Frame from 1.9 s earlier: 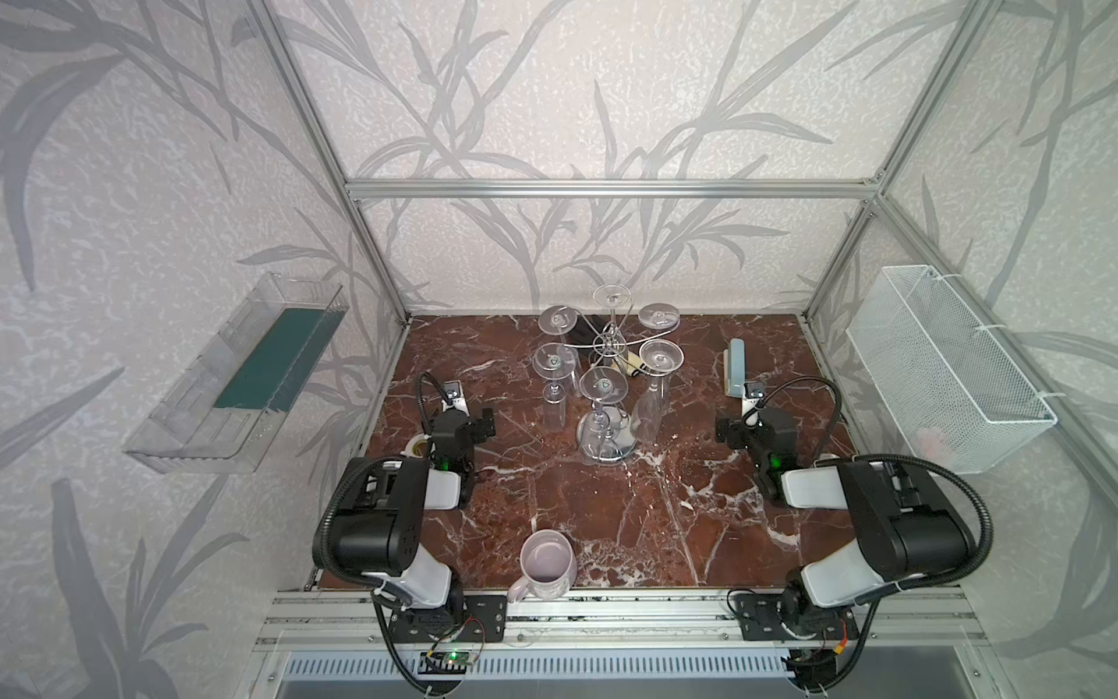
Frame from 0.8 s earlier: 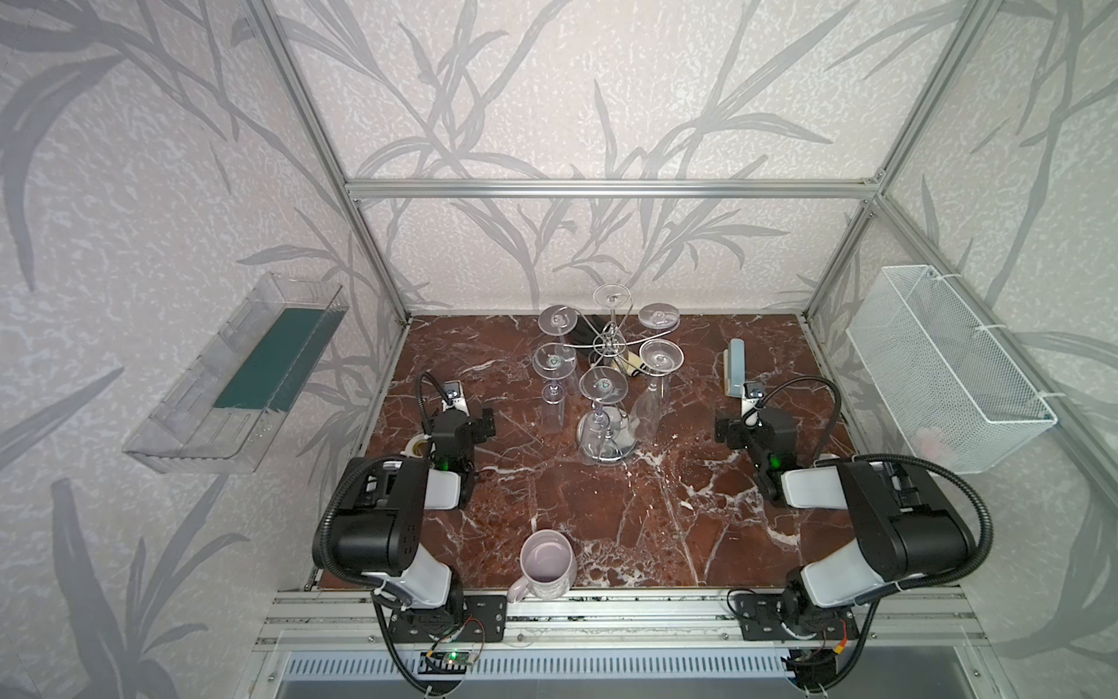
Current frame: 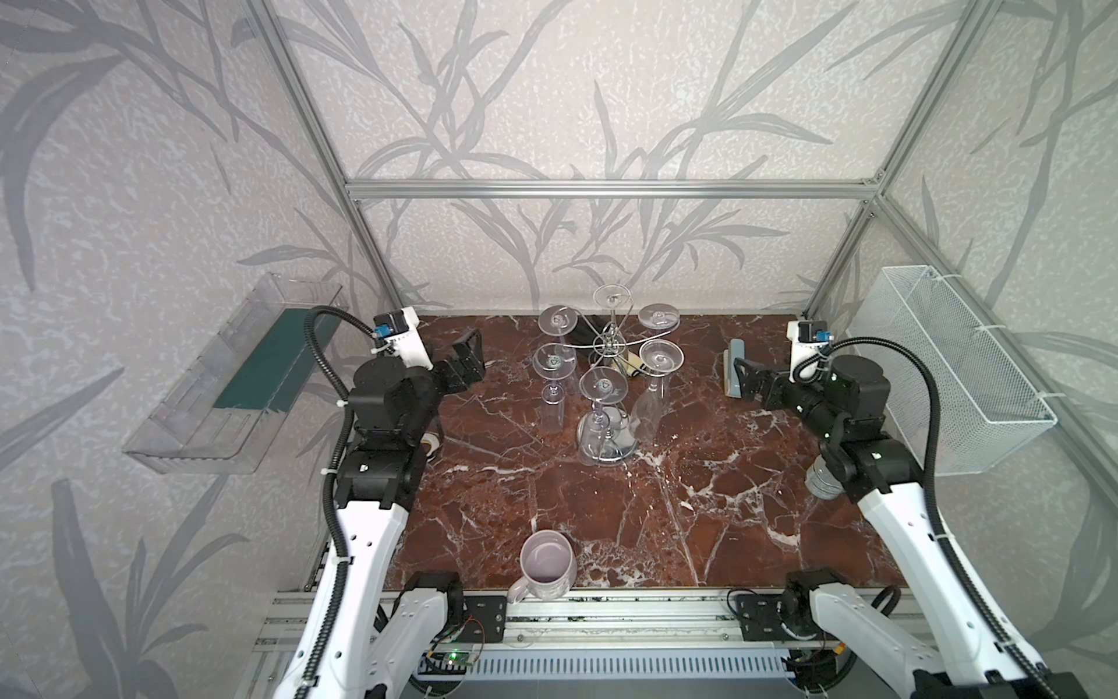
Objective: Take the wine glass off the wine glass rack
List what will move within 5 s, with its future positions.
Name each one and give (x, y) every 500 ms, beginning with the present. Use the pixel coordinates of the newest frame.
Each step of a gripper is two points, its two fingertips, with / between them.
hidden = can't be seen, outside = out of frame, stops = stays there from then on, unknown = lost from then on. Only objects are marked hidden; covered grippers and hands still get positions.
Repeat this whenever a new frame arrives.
clear wine glass: (557, 349) (557, 349) (557, 349) (557, 349) (557, 349) (557, 347) (556, 346) (554, 342) (552, 330) (563, 326) (571, 328)
robot's left gripper: (435, 340)/(477, 331) (498, 347)/(517, 332) (537, 333)/(550, 317) (547, 328)/(555, 318) (548, 322)/(552, 316) (549, 316)/(550, 315) (550, 314)/(551, 314) (547, 310)/(547, 309) (548, 292)/(548, 292) (564, 289)/(564, 288) (567, 296)/(568, 295)
robot's right gripper: (735, 359)/(779, 354) (721, 396)/(754, 393) (717, 401)/(748, 400) (716, 401)/(747, 401) (718, 402)/(749, 403) (720, 403)/(751, 404) (721, 404)/(752, 405) (723, 405)/(754, 405) stops

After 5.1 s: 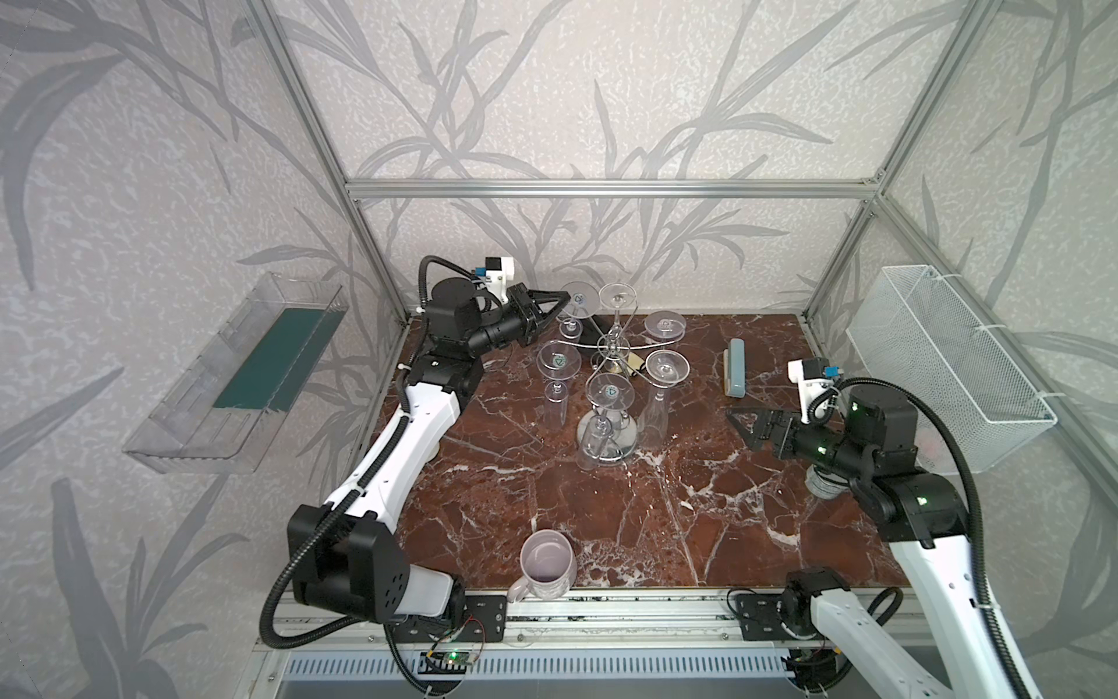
clear wine glass: (571, 329) (571, 339) (556, 346) (508, 346) (524, 294) (596, 284) (659, 285) (665, 289) (685, 290) (691, 342) (675, 370)
robot's left gripper: (567, 297)/(568, 297) (568, 306)/(568, 306) (549, 312)/(550, 311) (512, 315)/(513, 314) (558, 313)/(559, 314) (648, 367)/(648, 368) (673, 401)/(673, 402) (672, 399)/(672, 400) (639, 359)/(668, 414) (634, 320)/(663, 374) (664, 324)/(682, 365)
robot's right gripper: (728, 411)/(759, 411) (729, 413)/(760, 413) (729, 414)/(760, 414) (730, 406)/(760, 406) (728, 357)/(748, 354) (707, 342)/(711, 322) (666, 372)/(670, 348) (653, 365)/(653, 364) (670, 361)/(671, 359) (688, 405)/(689, 402) (674, 430)/(675, 427)

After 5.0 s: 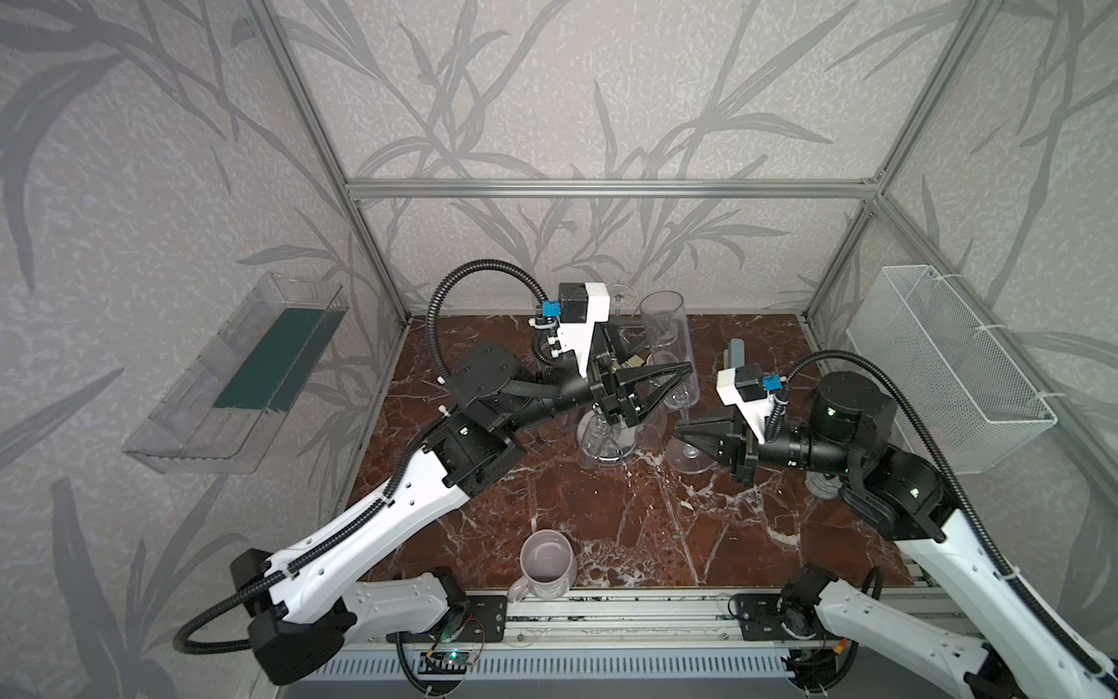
clear wine glass: (674, 372) (671, 377) (646, 396) (577, 414) (502, 422) (484, 411) (494, 383) (521, 353) stops
robot's left gripper: (665, 324)/(683, 364) (673, 328)/(682, 349) (667, 340)/(676, 360) (569, 370)/(584, 389) (468, 397)/(490, 402) (460, 370)/(487, 369) (482, 344)/(502, 342) (509, 323)/(527, 323) (514, 321)/(532, 322) (513, 323)/(531, 324) (506, 336)/(538, 338)
robot's right gripper: (674, 431)/(674, 429) (671, 436)/(671, 433) (672, 459)/(679, 412) (696, 441)/(713, 389) (696, 437)/(718, 389) (706, 441)/(730, 394) (702, 444)/(728, 404) (697, 436)/(727, 401) stops

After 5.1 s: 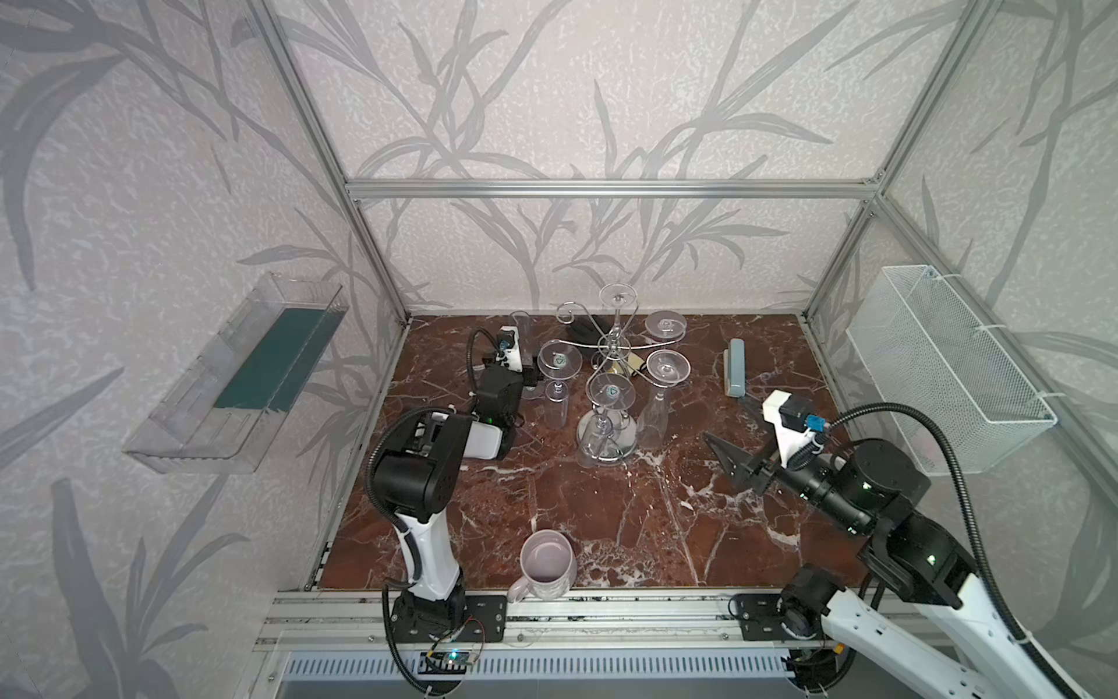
robot's left gripper: (505, 339)/(538, 341) (491, 339)/(529, 340) (462, 349)/(500, 343) (470, 372)/(498, 363) (524, 379)/(531, 364) (549, 384)/(553, 370) (554, 377)/(557, 369) (553, 377)/(554, 373) (551, 375)/(551, 374) (544, 363)/(544, 362) (552, 348)/(552, 348)
robot's right gripper: (703, 434)/(733, 401) (711, 434)/(742, 401) (719, 432)/(752, 401) (708, 425)/(741, 399) (709, 421)/(742, 399) (715, 419)/(750, 400) stops

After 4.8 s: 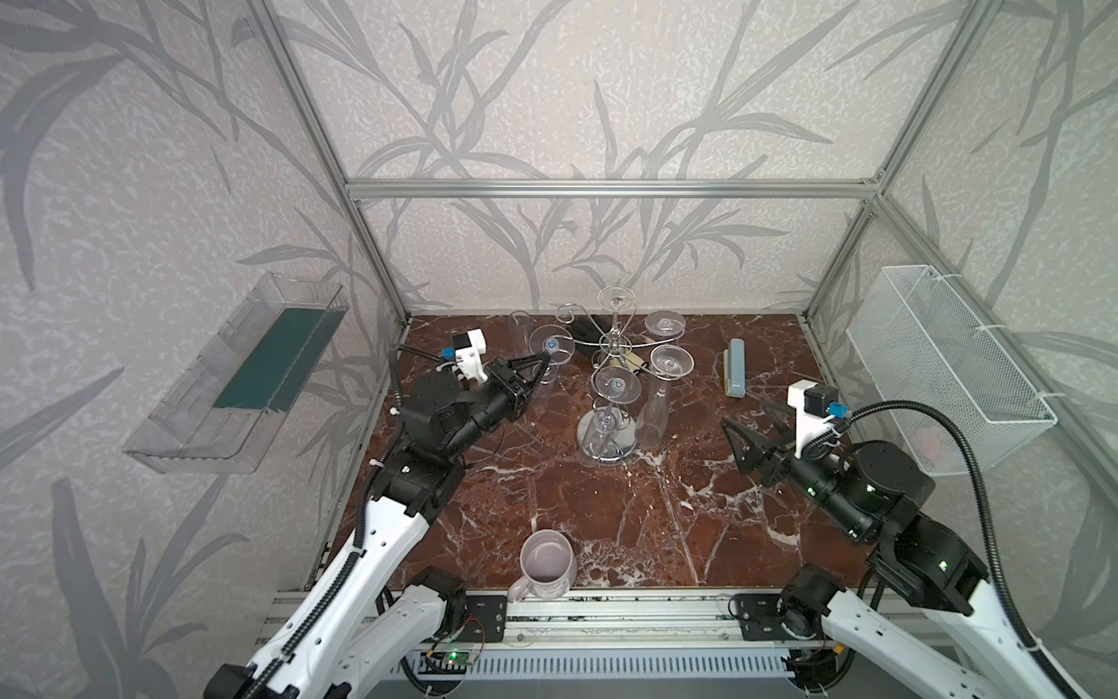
clear wine glass: (543, 377) (560, 370) (570, 375) (552, 394) (540, 359) (530, 315) (520, 271) (576, 277) (638, 288) (648, 290) (649, 285)
robot's left gripper: (547, 356)/(548, 356) (564, 346)/(564, 346) (580, 355)/(580, 355) (560, 379)/(560, 379) (524, 377)/(524, 377) (531, 347)/(531, 347) (563, 359)/(563, 360) (601, 372)/(601, 373) (628, 384)/(628, 385) stops
robot's right gripper: (721, 418)/(756, 401) (721, 418)/(756, 401) (724, 419)/(758, 402) (723, 422)/(758, 404) (716, 417)/(750, 396) (694, 392)/(724, 362) (648, 376)/(669, 342) (633, 362)/(648, 326) (622, 360)/(635, 329) (622, 356)/(631, 334) (624, 349)/(625, 347)

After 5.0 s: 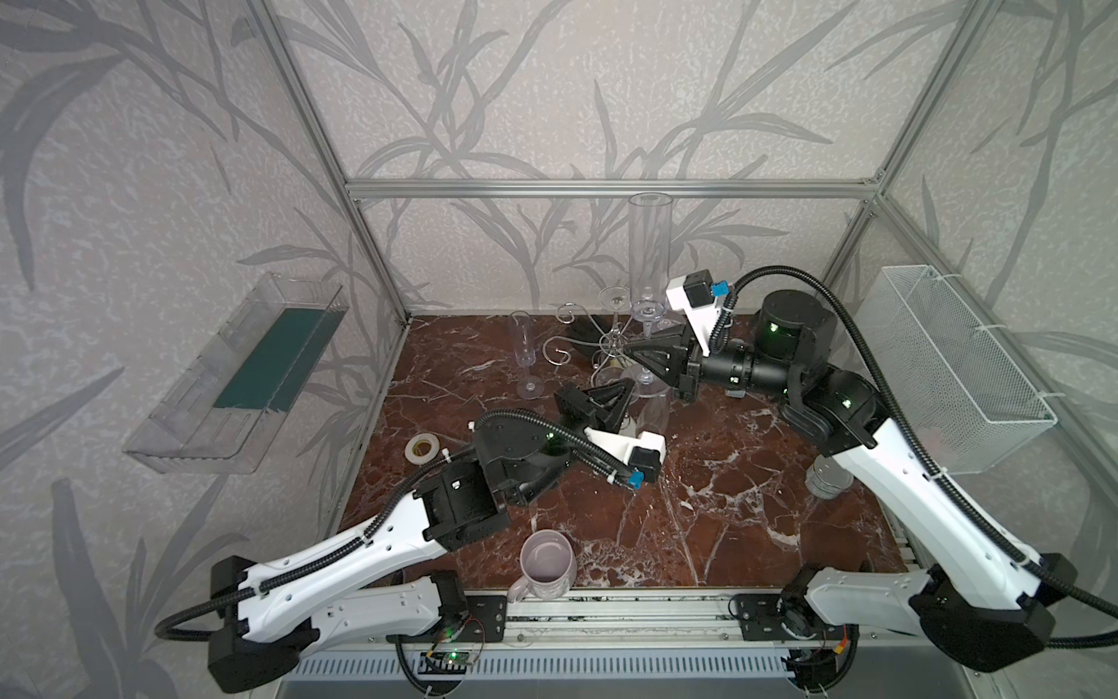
clear wine glass: (648, 285) (659, 285) (678, 311) (674, 341) (666, 358) (659, 372) (653, 375) (619, 393) (563, 415) (515, 433) (498, 426)
robot's left gripper: (633, 382)/(633, 384) (612, 350)/(636, 393) (581, 297)/(621, 343) (635, 316)/(661, 358) (653, 314)/(675, 350) (668, 316)/(680, 336) (668, 319)/(678, 337) (626, 334)/(638, 356) (571, 363)/(586, 383) (513, 381)/(535, 393) (493, 378)/(516, 381)
robot's right gripper: (625, 349)/(625, 347) (634, 343)/(635, 341) (665, 355)/(667, 353) (661, 395)/(662, 393) (654, 411)/(655, 409) (649, 423)/(650, 421) (646, 438)/(654, 408) (664, 430)/(677, 386) (676, 421)/(695, 378) (676, 418)/(696, 377) (688, 421)/(712, 382)

